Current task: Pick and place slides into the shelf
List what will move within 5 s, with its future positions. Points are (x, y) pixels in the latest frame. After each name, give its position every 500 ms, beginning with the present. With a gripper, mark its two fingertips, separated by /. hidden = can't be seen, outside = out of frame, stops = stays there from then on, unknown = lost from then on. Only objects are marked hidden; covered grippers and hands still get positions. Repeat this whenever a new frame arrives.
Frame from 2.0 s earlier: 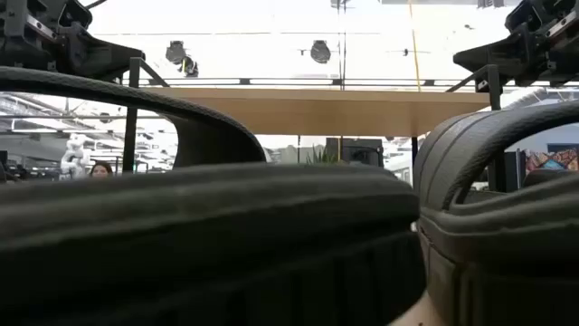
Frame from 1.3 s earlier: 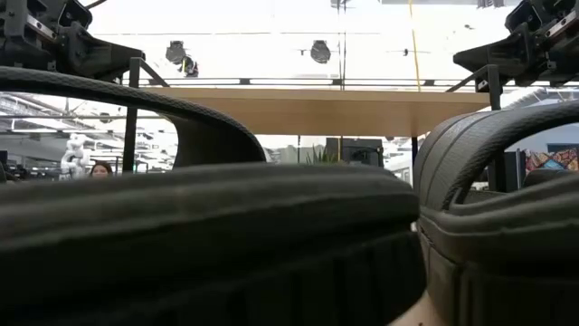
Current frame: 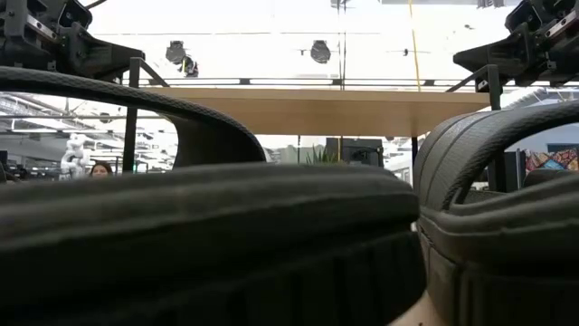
robot's left gripper: (145, 57)/(144, 56) (146, 57)/(146, 57) (147, 58)/(145, 56) (148, 59)/(147, 58) (148, 59)/(148, 59) (148, 59)/(148, 59) (149, 54)/(147, 54) (149, 56)/(147, 55) (153, 73)/(151, 73) stops
robot's right gripper: (459, 63)/(459, 63) (459, 63)/(459, 63) (459, 63)/(459, 63) (459, 62)/(459, 62) (457, 26)/(455, 31) (469, 46)/(469, 50) (501, 75)/(496, 81) (521, 129)/(509, 138) (531, 121)/(515, 143) (542, 123)/(523, 146) (548, 134)/(526, 152)

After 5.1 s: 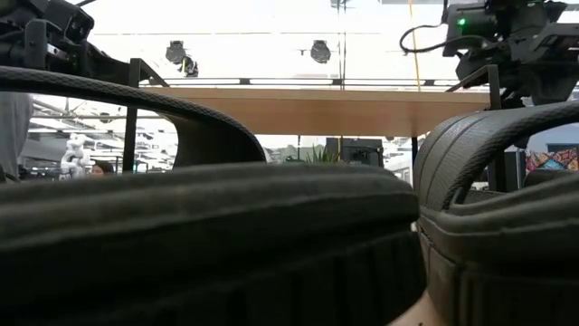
black slide sandal: (555, 197) (555, 197) (555, 197) (555, 197) (555, 197) (555, 197) (555, 197) (555, 197) (555, 189) (552, 136) (542, 66)
robot's left gripper: (152, 76)/(151, 75) (152, 79)/(151, 78) (152, 82)/(150, 81) (151, 86)/(150, 86) (151, 85)/(150, 85) (150, 92)/(149, 92) stops
robot's right gripper: (552, 132)/(528, 150) (563, 118)/(531, 135) (545, 132)/(523, 142) (555, 73)/(532, 94) outside outside/(571, 156) (575, 159)/(558, 173) outside outside outside outside

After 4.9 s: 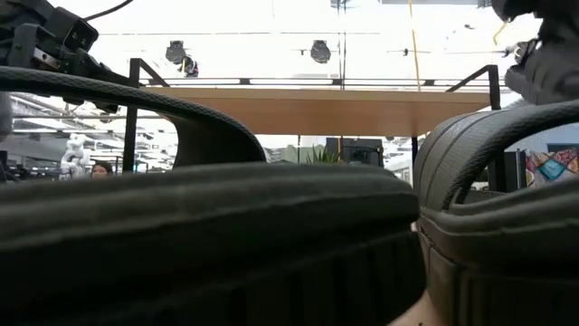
black slide sandal: (548, 74) (515, 32) (460, 5) (400, 32) (384, 53) (408, 68) (413, 72) stops
wooden shelf with black metal frame: (315, 136) (315, 136) (315, 136) (315, 136) (315, 136) (331, 132) stops
robot's right gripper: outside outside outside (411, 6)/(411, 7) (391, 29)/(391, 29) (408, 58)/(408, 58) (409, 70)/(407, 74) (412, 52)/(403, 76) outside/(422, 6) outside outside

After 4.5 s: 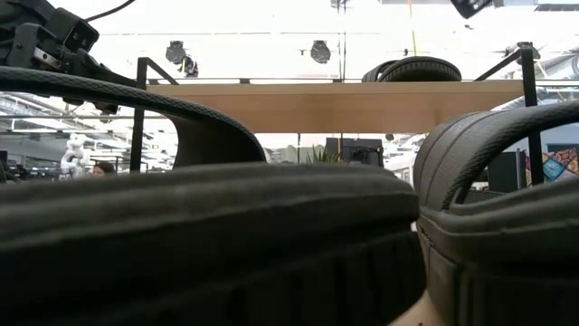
robot's left gripper: (147, 91)/(145, 90) (147, 91)/(146, 90) (148, 91)/(146, 90) (148, 91)/(146, 90) (148, 91)/(146, 90) (148, 87)/(147, 86) (150, 70)/(148, 70) (150, 71)/(148, 70) (150, 72)/(148, 71) (150, 63)/(149, 63) (150, 62)/(149, 61)
robot's right gripper: outside outside (529, 66)/(529, 66) (516, 97)/(516, 97) (503, 103)/(503, 103) (511, 91)/(511, 91) outside outside outside outside (483, 18)/(483, 18)

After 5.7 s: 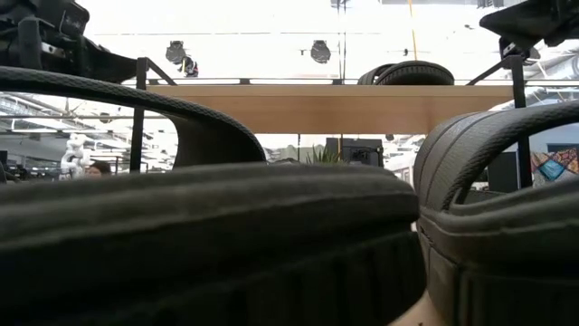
robot's left gripper: (151, 68)/(149, 67) (147, 51)/(145, 50) (139, 4)/(138, 2) (113, 67)/(110, 66) (55, 90)/(51, 87) (25, 103)/(6, 80) (18, 134)/outside (5, 176)/outside outside outside outside

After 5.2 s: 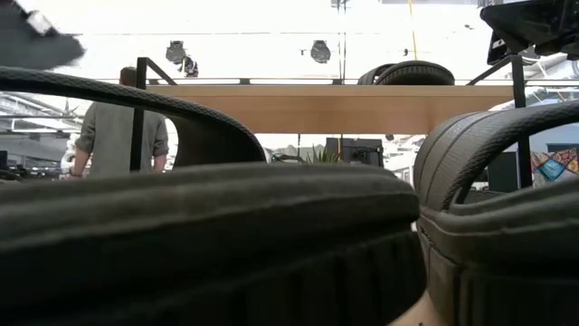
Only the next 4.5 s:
black slide sandal: (31, 43) (113, 38) (196, 33) (263, 32) (275, 57) (282, 72) stops
robot's left gripper: outside outside outside outside (281, 34)/(281, 34) (291, 52)/(291, 51) (300, 72)/(298, 69) (302, 94)/(292, 77) (299, 64)/(285, 48) outside
robot's right gripper: (488, 17)/(488, 17) (488, 12)/(488, 12) (489, 11)/(489, 11) (489, 2)/(489, 2) (489, 4)/(489, 4) stops

